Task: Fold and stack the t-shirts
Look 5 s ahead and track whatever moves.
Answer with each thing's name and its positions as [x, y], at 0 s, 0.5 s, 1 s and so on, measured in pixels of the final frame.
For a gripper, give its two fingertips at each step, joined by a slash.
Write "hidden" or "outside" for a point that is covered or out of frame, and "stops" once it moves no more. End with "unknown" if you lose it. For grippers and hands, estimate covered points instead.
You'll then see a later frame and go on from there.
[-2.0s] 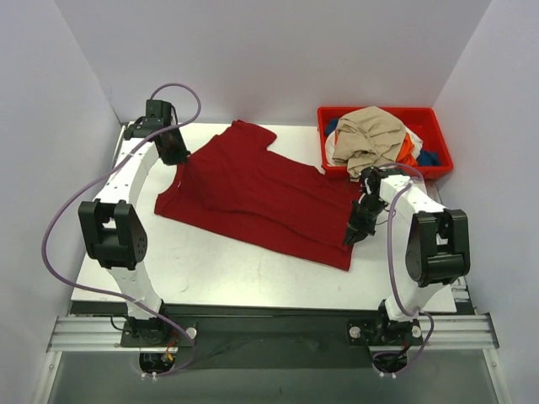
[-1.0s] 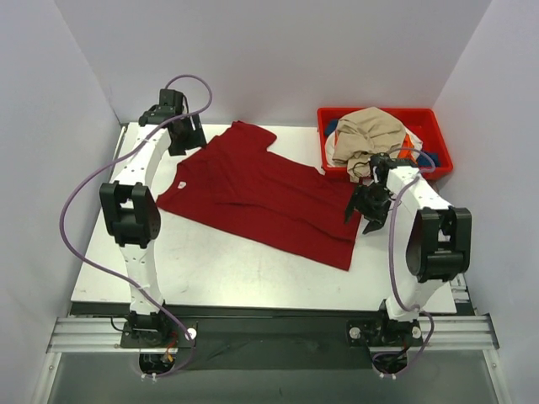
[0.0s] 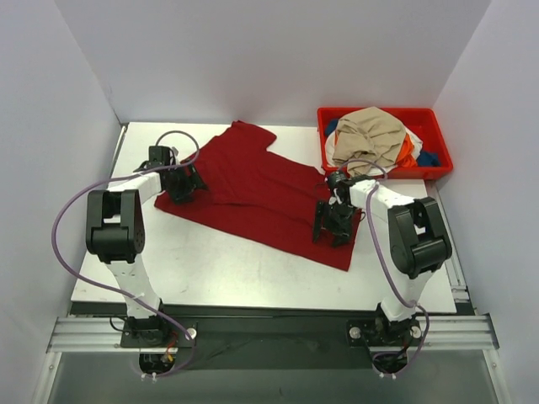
dark red t-shirt: [258, 197] [254, 206] [251, 212] [247, 215] stops
robot's left gripper: [192, 199]/[207, 189] [182, 214]/[199, 203] [177, 221]/[195, 211] [174, 225]/[193, 215] [187, 223]/[203, 215] [195, 224]/[207, 219] [199, 223]/[203, 222] [212, 209]/[212, 209] [223, 200]/[223, 200] [228, 201]/[233, 200] [204, 186]/[223, 179]
robot's right gripper: [314, 241]/[332, 245] [313, 252]/[331, 256] [317, 243]/[335, 247] [328, 227]/[347, 231] [313, 239]/[332, 242] [310, 249]/[329, 252] stops

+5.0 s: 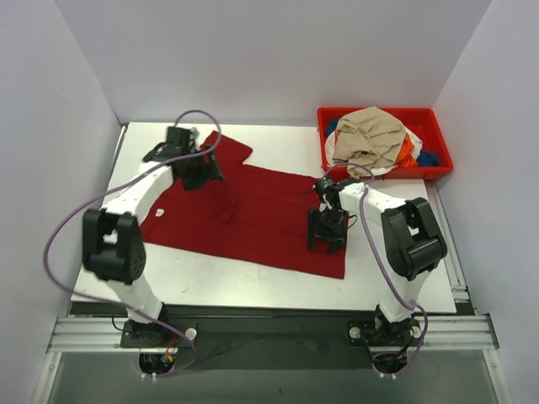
dark red t-shirt: [246, 215] [246, 215] [246, 215] [240, 231] [239, 244] [239, 244] [239, 244] [239, 247] [239, 249] stops
robot's left gripper: [204, 186]/[223, 179] [149, 213]/[167, 200] [160, 223]/[176, 209] [152, 242]/[168, 226] [146, 260]/[164, 242] [155, 232]/[175, 217] [183, 224]/[202, 211] [178, 239]/[197, 226] [170, 253]/[191, 239] [167, 264]/[188, 249] [165, 248]/[186, 233]
robot's right gripper: [310, 250]/[328, 252] [307, 248]/[326, 250] [307, 249]/[325, 251] [305, 260]/[323, 263] [305, 285]/[325, 287] [310, 256]/[331, 256] [309, 248]/[328, 249] [309, 249]/[328, 249] [308, 252]/[327, 252] [307, 255]/[326, 254] [312, 235]/[332, 234]

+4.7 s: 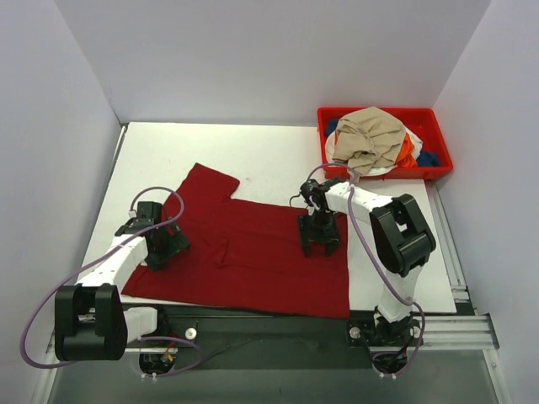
dark red t-shirt: [239, 252] [239, 252] [239, 252] [239, 252] [239, 252] [239, 252] [239, 252] [239, 252] [239, 252] [240, 250] [242, 241]
robot's left gripper: [167, 264]/[187, 249] [164, 236]/[185, 222] [165, 220]/[186, 206] [168, 212]/[188, 200] [173, 176]/[194, 167] [185, 162]/[202, 156] [192, 157]/[206, 154] [193, 163]/[203, 161] [195, 165]/[201, 164] [199, 164]/[199, 164] [202, 142]/[202, 142]
robot's right gripper: [306, 255]/[325, 254] [327, 216]/[347, 218] [334, 209]/[350, 212] [340, 210]/[352, 213] [343, 213]/[345, 213] [343, 215]/[345, 216] [343, 215]/[345, 216] [342, 215]/[344, 215] [342, 215]/[344, 215] [343, 214]/[345, 215] [347, 192]/[349, 192]

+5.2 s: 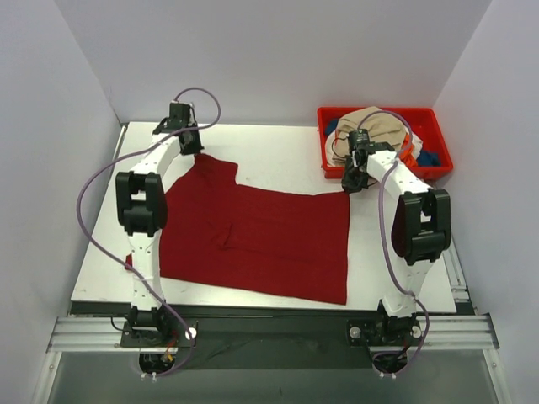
dark red t-shirt: [243, 237] [242, 240] [241, 245] [241, 252] stops
robot's left gripper: [199, 152]/[199, 152] [187, 163]/[187, 163] [172, 191]/[172, 191] [162, 207]/[162, 207] [151, 217]/[151, 217] [154, 224]/[154, 224] [154, 225]/[154, 225] [152, 225]/[152, 225] [150, 225]/[150, 225] [151, 226]/[151, 226] [158, 237]/[158, 237]
robot's right gripper: [347, 192]/[349, 192] [350, 205]/[352, 205] [345, 226]/[348, 227] [344, 240]/[347, 241] [346, 248]/[349, 248] [342, 246]/[360, 249] [335, 253]/[348, 255] [343, 253]/[345, 253] [346, 255]/[350, 255] [337, 249]/[353, 248] [285, 217]/[299, 217]

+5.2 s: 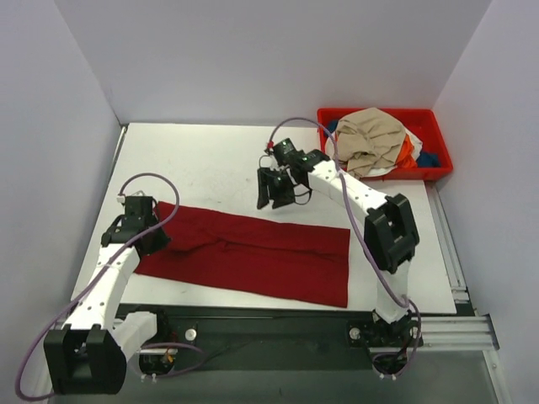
robot's left gripper: [164, 243]/[164, 243] [167, 254]/[167, 254] [168, 255]/[168, 255] [167, 255]/[167, 255] [167, 255]/[167, 255] [158, 259]/[169, 251] [154, 252]/[169, 241] [166, 241]/[179, 230] [170, 253]/[183, 242] [172, 249]/[185, 237] [169, 242]/[184, 230]
robot's right gripper: [258, 206]/[272, 206] [201, 221]/[213, 222] [193, 225]/[203, 225] [193, 226]/[201, 226] [195, 229]/[197, 229] [196, 228]/[197, 228] [203, 233]/[204, 233] [215, 251]/[217, 250] [219, 262]/[222, 260] [230, 256]/[240, 249] [283, 237]/[296, 234]

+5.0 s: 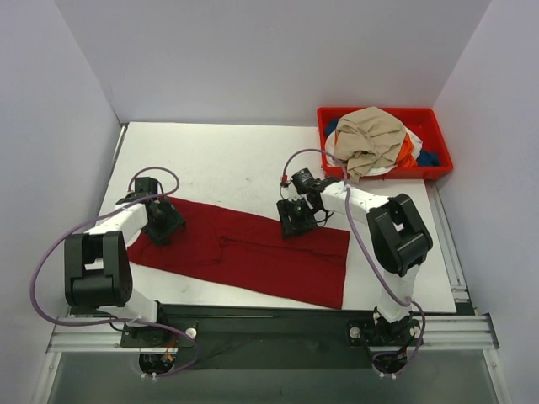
dark red t-shirt: [240, 252] [244, 244] [248, 242] [248, 242] [248, 238] [244, 224] [245, 213] stops
robot's left gripper: [169, 241]/[184, 228] [178, 210]/[194, 201] [198, 176]/[215, 169] [196, 183]/[214, 175] [213, 200]/[230, 193] [227, 177]/[243, 172] [242, 166]/[257, 162] [238, 152]/[255, 149] [228, 223]/[248, 222] [234, 272]/[250, 272] [242, 282]/[257, 283]
robot's right gripper: [284, 237]/[297, 234] [286, 244]/[299, 242] [285, 265]/[298, 261] [297, 260]/[310, 256] [291, 273]/[304, 269] [271, 272]/[285, 270] [266, 265]/[280, 263] [273, 279]/[287, 275] [276, 280]/[291, 277] [278, 287]/[294, 288] [281, 282]/[297, 283]

